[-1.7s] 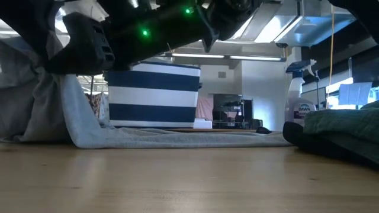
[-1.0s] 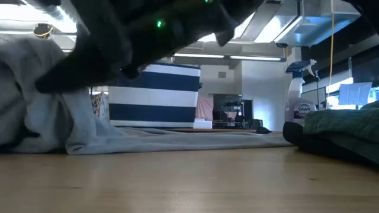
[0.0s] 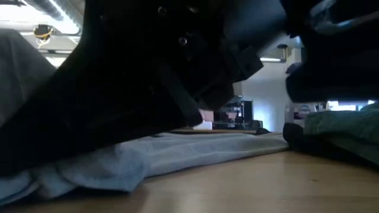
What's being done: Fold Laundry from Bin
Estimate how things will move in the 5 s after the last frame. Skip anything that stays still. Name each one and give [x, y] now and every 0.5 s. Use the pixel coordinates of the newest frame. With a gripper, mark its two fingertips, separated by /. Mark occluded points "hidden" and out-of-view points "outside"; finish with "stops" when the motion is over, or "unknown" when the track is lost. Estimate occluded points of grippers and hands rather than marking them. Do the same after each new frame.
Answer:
gray t-shirt: [95, 145] [95, 145] [97, 147] [103, 153] [134, 151] [147, 152] [143, 151] [139, 151] [133, 151] [136, 155] [184, 163]
robot's left gripper: [179, 74]/[179, 74] [194, 110]/[194, 110] [182, 140]/[182, 140] [147, 149]/[147, 149] [109, 142]/[109, 142] [115, 108]/[115, 108] [106, 77]/[104, 75] [65, 145]/[62, 144] outside [56, 79]/[53, 76] outside
robot's right gripper: [10, 160]/[12, 160] [18, 156]/[19, 156] [16, 165]/[17, 164] [180, 198]/[180, 198] [264, 183]/[263, 183] [284, 167]/[284, 167] [263, 164]/[262, 163] [255, 162]/[253, 162] [259, 165]/[256, 165] [275, 156]/[272, 156] outside/[322, 112]

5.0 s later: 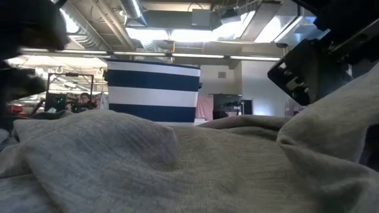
gray t-shirt: [184, 163] [186, 163] [187, 163] [187, 163] [187, 163] [188, 162] [192, 160] [192, 156] stops
robot's left gripper: outside outside [27, 105]/[27, 105] outside outside outside outside outside outside [71, 116]/[71, 116] [92, 125]/[92, 125]
robot's right gripper: outside/[322, 112] outside/[321, 41] [210, 73]/[210, 85] [205, 94]/[207, 96] [190, 123]/[190, 123] [198, 137]/[198, 137] [208, 138]/[208, 138] [208, 131]/[208, 131] [207, 125]/[208, 125] [204, 121]/[211, 123] [203, 132]/[207, 134]

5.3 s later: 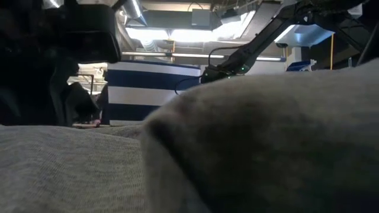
gray t-shirt: [192, 155] [192, 154] [191, 154] [145, 142] [157, 142] [157, 142] [175, 145] [187, 153] [187, 163] stops
robot's left gripper: [59, 170]/[59, 170] [2, 193]/[2, 193] [30, 187]/[30, 187] [66, 125]/[60, 123] outside outside outside outside outside outside outside
robot's right gripper: [204, 133]/[206, 134] [211, 128]/[211, 128] [217, 117]/[218, 117] [223, 117]/[226, 118] [220, 121]/[218, 121] [217, 125]/[211, 128] [248, 187]/[236, 179] [275, 152]/[260, 149] [240, 129]/[235, 128] [227, 127]/[225, 125] [224, 123]/[224, 124]

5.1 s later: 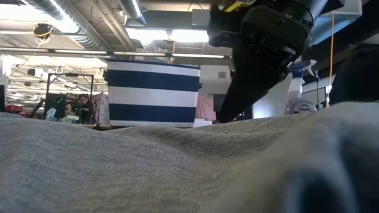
gray t-shirt: [187, 163] [187, 163] [184, 161] [182, 160] [180, 158] [177, 156] stops
robot's left gripper: outside outside outside outside [45, 63]/[45, 63] [64, 60]/[64, 60] [67, 13]/[67, 13] [74, 15]/[74, 15] outside outside [7, 57]/outside
robot's right gripper: [224, 122]/[225, 124] [219, 114]/[220, 117] outside/[146, 21] [135, 7]/[144, 28] [154, 47]/[162, 61] [83, 11]/[102, 43] [31, 1]/[68, 45] [52, 30]/[61, 40] [61, 44]/[62, 45] [55, 34]/[55, 35] [52, 28]/[52, 29]

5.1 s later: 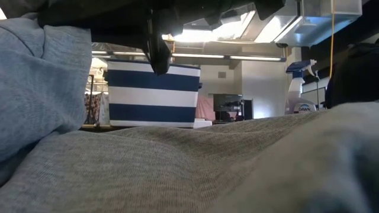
gray t-shirt: [175, 155] [175, 155] [175, 154] [169, 148] [171, 148] [173, 148] [175, 148] stops
robot's left gripper: [14, 85]/outside [41, 107]/[8, 131] [38, 68]/[37, 69] [84, 40]/[83, 41] [148, 52]/[147, 52] [172, 103]/[153, 110] [143, 82]/[109, 86] [140, 39]/[115, 44] [98, 91]/[78, 93] [100, 126]/[85, 129] [166, 40]/[156, 34]
robot's right gripper: [51, 28]/[52, 29] [49, 28]/[49, 28] [63, 47]/[66, 52] [172, 24]/[175, 46] outside/[218, 15] [219, 13]/[220, 27] [212, 15]/[215, 27] [212, 14]/[215, 26] stops

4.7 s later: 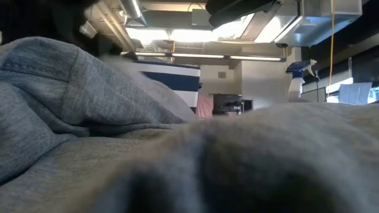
gray t-shirt: [175, 148] [176, 146] [178, 147] [178, 147] [178, 147] [176, 147] [184, 143] [184, 144] [185, 143] [185, 138] [187, 136]
robot's left gripper: [121, 96]/[105, 93] [182, 43]/[176, 38] [209, 39]/[209, 38] [139, 34]/[132, 33] [119, 65]/[104, 59] [109, 134]/[88, 138] [40, 146]/outside [63, 148]/[29, 154] [56, 154]/[18, 158] outside outside
robot's right gripper: [210, 13]/[213, 25] [210, 13]/[213, 24] [210, 12]/[214, 24] [184, 18]/[191, 33] [150, 54]/[158, 64] [144, 97]/[148, 99] [207, 130]/[207, 130] [149, 109]/[149, 109] [145, 133]/[145, 133] [165, 148]/[165, 148] [211, 135]/[211, 135]

